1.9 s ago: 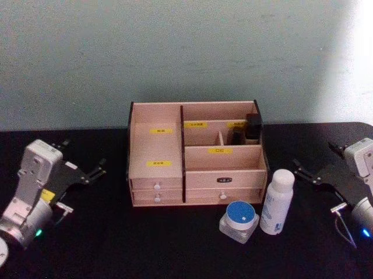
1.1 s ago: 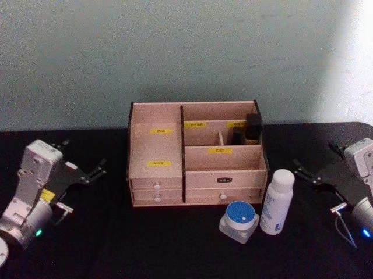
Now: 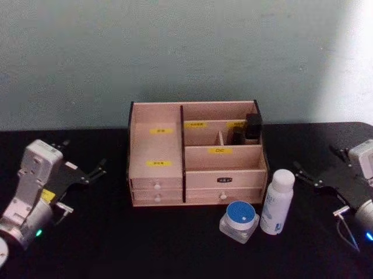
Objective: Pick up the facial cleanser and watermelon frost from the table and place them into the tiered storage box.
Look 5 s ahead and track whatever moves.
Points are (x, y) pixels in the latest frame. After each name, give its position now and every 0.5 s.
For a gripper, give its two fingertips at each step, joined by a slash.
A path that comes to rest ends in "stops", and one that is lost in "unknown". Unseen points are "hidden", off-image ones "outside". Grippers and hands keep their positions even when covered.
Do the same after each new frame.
white bottle with blue print: (277, 202) (277, 202) (277, 202) (277, 202) (277, 202) (277, 202) (277, 202) (275, 203) (275, 184) (274, 159) (263, 134)
robot's right gripper: (298, 163)/(332, 144) (303, 186)/(336, 167) (295, 215)/(324, 192) (277, 212)/(304, 190) (268, 205)/(295, 183) (262, 205)/(288, 183) (263, 203)/(287, 184) (267, 200)/(282, 187) (273, 197)/(288, 184) (278, 167)/(293, 153) (256, 124)/(271, 113)

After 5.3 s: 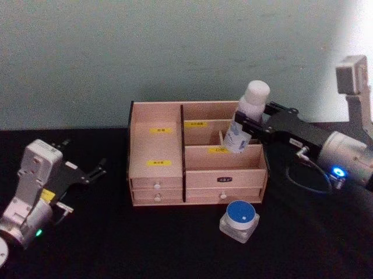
white bottle with blue print: (247, 117) (232, 112) (218, 108) (210, 110) (209, 117) (209, 124) (209, 128) stops
robot's right gripper: (240, 113)/(255, 102) (222, 102)/(237, 93) (210, 101)/(224, 92) (203, 103)/(217, 94) (200, 111)/(214, 102) (201, 118)/(215, 109) (201, 123)/(215, 114) (200, 123)/(217, 112) (197, 126)/(221, 110) (203, 111)/(228, 94) (228, 143)/(253, 123)

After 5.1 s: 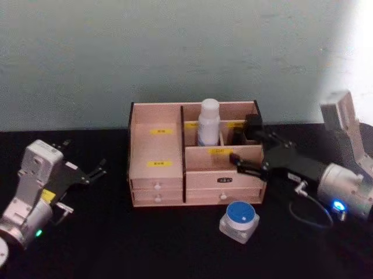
robot's right gripper: (232, 153)/(257, 132) (241, 198)/(264, 174) (240, 220)/(262, 194) (240, 228)/(259, 200) (236, 226)/(255, 199) (232, 227)/(251, 200) (230, 227)/(249, 201) (230, 228)/(248, 201) (230, 227)/(249, 201) (230, 227)/(248, 201) (232, 223)/(245, 204)

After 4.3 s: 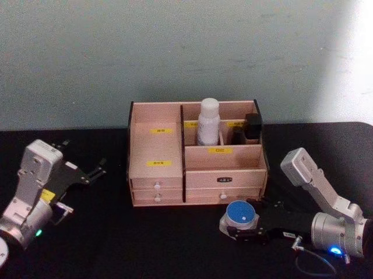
clear jar with blue lid: (240, 221) (239, 222) (238, 223) (237, 222) (237, 211) (225, 182) (197, 152) (171, 135) (159, 132) (158, 136) (159, 140)
robot's right gripper: (230, 227)/(249, 201) (231, 224)/(245, 204) (232, 223)/(245, 204) (232, 224)/(245, 205) (233, 213)/(247, 192) (221, 181)/(235, 161) (193, 151)/(207, 131) (164, 133)/(178, 114) (152, 129)/(167, 113) (152, 134)/(166, 119) (153, 139)/(167, 124)

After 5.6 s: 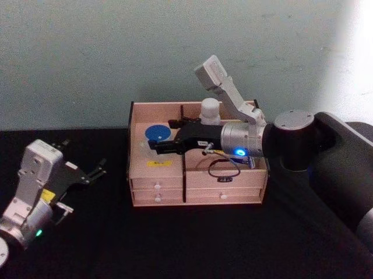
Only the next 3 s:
robot's right gripper: (151, 141)/(170, 122) (150, 142)/(170, 121) (152, 118)/(174, 96) (200, 82)/(228, 62) (267, 89)/(301, 78) (281, 108)/(316, 100) (282, 126)/(317, 120)

